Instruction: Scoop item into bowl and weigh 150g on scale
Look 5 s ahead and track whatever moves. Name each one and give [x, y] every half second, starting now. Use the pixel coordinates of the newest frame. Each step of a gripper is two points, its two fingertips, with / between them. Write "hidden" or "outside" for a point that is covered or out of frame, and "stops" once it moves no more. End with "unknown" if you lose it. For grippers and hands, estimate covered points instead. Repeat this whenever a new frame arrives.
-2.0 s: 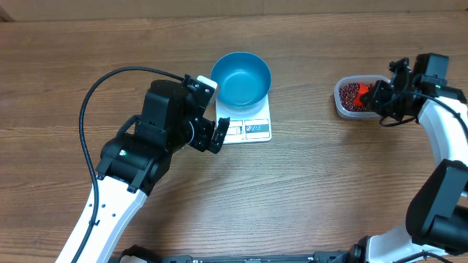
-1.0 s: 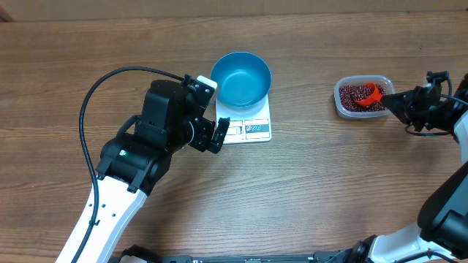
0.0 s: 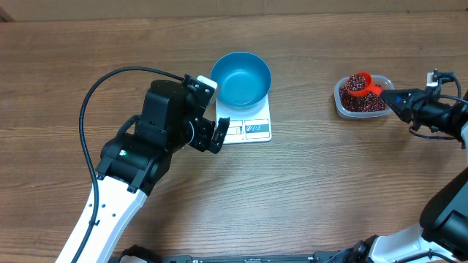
red measuring scoop: [363, 85] [333, 73] [288, 64] [261, 67] [255, 68] [253, 66] [255, 65] [261, 58] [315, 69] hidden hidden
robot's right gripper: [381, 94]/[381, 95] [350, 81]/[350, 81] [298, 71]/[298, 71] [278, 74]/[278, 74] [272, 76]/[273, 76] [272, 75]/[272, 75] [275, 74]/[275, 74] [277, 70]/[277, 70] [325, 79]/[325, 79] [365, 94]/[365, 94] [367, 105]/[367, 105]

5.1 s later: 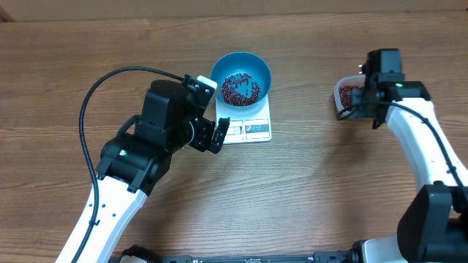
red measuring scoop: hidden [363, 95] [361, 99] [362, 100] [362, 99] [363, 99] [366, 98] [367, 95] [363, 95] [361, 91] [358, 84]
robot's right gripper: [369, 105]/[369, 105] [362, 105]/[362, 105] [360, 105]/[360, 105] [365, 105]/[365, 105] [371, 105]/[371, 105] [372, 105]/[372, 105] [377, 105]/[377, 105] [384, 103]/[384, 103] [381, 104]/[381, 104] [380, 101]/[380, 101] [377, 96]/[377, 96]

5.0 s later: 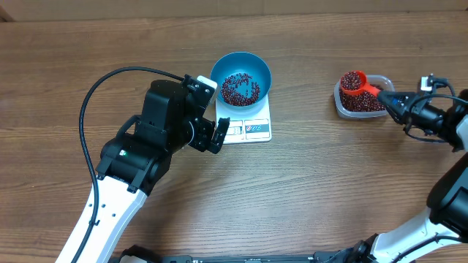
red measuring scoop: [358, 84] [322, 78] [286, 72] [268, 70] [253, 68] [252, 66] [254, 64] [259, 52] [277, 44] [350, 47] hidden
robot's right gripper: [377, 96]/[377, 96] [343, 91]/[343, 91] [306, 77]/[306, 77] [279, 74]/[279, 74] [273, 74]/[273, 74] [273, 74]/[273, 74] [276, 71]/[276, 71] [276, 71]/[276, 71] [290, 50]/[290, 50] [356, 63]/[356, 63] [379, 90]/[379, 90]

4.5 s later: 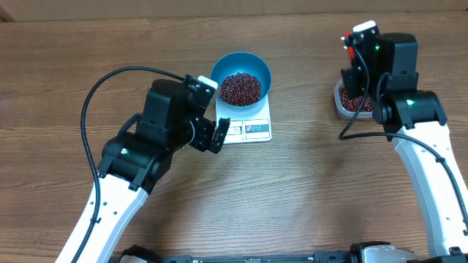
red measuring scoop: [350, 47] hidden hidden hidden hidden [364, 102] [359, 102] [353, 101] [354, 100] [360, 97] [365, 92]
robot's right gripper: [356, 63]/[356, 63] [379, 90]/[379, 90] [377, 98]/[377, 98] [374, 104]/[374, 104] [367, 109]/[367, 109] [361, 110]/[361, 110] [362, 107]/[362, 107] [352, 110]/[352, 110] [358, 108]/[358, 108] [372, 105]/[372, 105] [380, 103]/[380, 103]

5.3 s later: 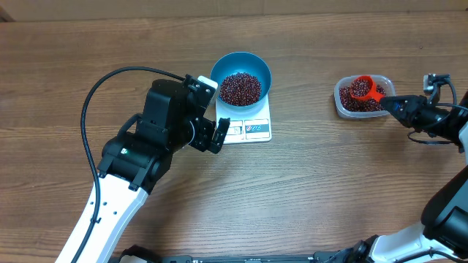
red measuring scoop: [366, 90] [334, 77] [301, 63] [267, 62] [249, 64] [254, 62] [279, 54] [304, 46] hidden hidden hidden
robot's right gripper: [381, 101]/[381, 101] [368, 93]/[368, 93] [324, 76]/[324, 76] [283, 73]/[283, 73] [269, 75]/[269, 75] [273, 72]/[273, 72] [273, 73]/[273, 72] [307, 58]/[307, 58] [367, 81]/[367, 81] [380, 99]/[380, 99] [371, 106]/[371, 106]

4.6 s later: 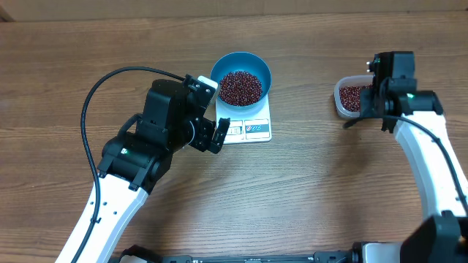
red measuring scoop: hidden hidden hidden hidden [357, 88] [363, 97] [358, 98] [359, 96] [366, 92] [366, 83] [346, 71]
robot's right gripper: [377, 101]/[377, 101] [370, 106]/[370, 106] [354, 109]/[354, 109] [350, 106]/[350, 106] [352, 103]/[352, 103] [365, 104]/[365, 104] [360, 104]/[360, 104] [364, 102]/[364, 102] [379, 100]/[379, 100] [382, 95]/[382, 95] [367, 86]/[367, 86]

